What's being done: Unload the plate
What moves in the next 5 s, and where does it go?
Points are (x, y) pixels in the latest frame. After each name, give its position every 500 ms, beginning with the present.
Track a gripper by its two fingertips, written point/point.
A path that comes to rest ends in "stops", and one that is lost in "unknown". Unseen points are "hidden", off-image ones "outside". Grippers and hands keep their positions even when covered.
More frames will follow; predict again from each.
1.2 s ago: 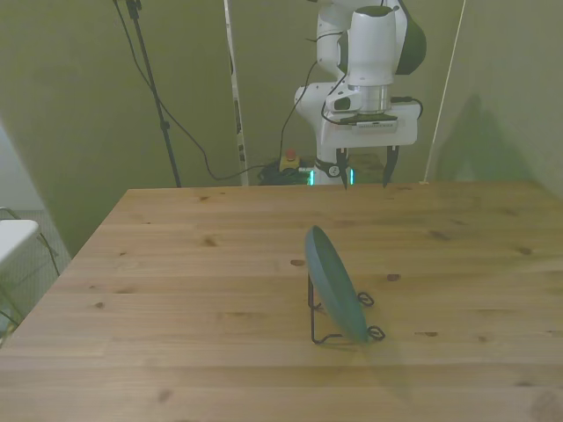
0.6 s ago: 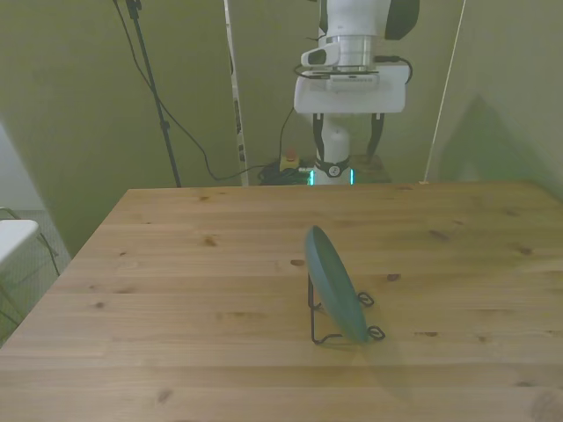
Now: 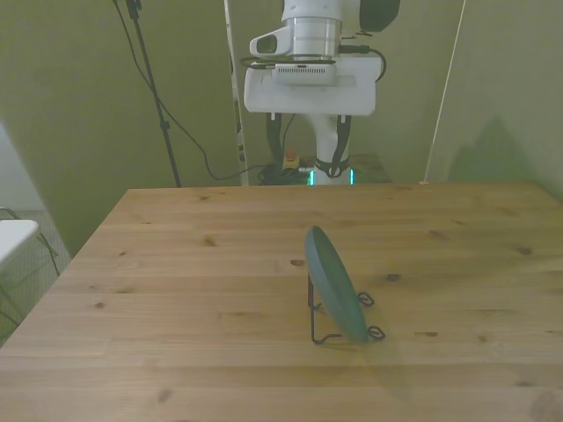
teal plate: (336, 284) (336, 284) (336, 284) (336, 284) (336, 284) (337, 284) (348, 276) (368, 252) (390, 222) (411, 193) (380, 209)
black wire plate stand: (339, 310) (339, 310) (339, 310) (339, 310) (339, 310) (340, 311) (350, 310) (362, 308) stops
gripper: (282, 172)/(330, 176) (274, 201)/(324, 211) (286, 226)/(338, 237) (287, 229)/(338, 240) (293, 230)/(332, 239) (302, 232)/(320, 237) (309, 232)/(310, 233) (326, 188)/(326, 188) (409, 152)/(409, 152) (373, 177)/(373, 177) (336, 201)/(336, 201)

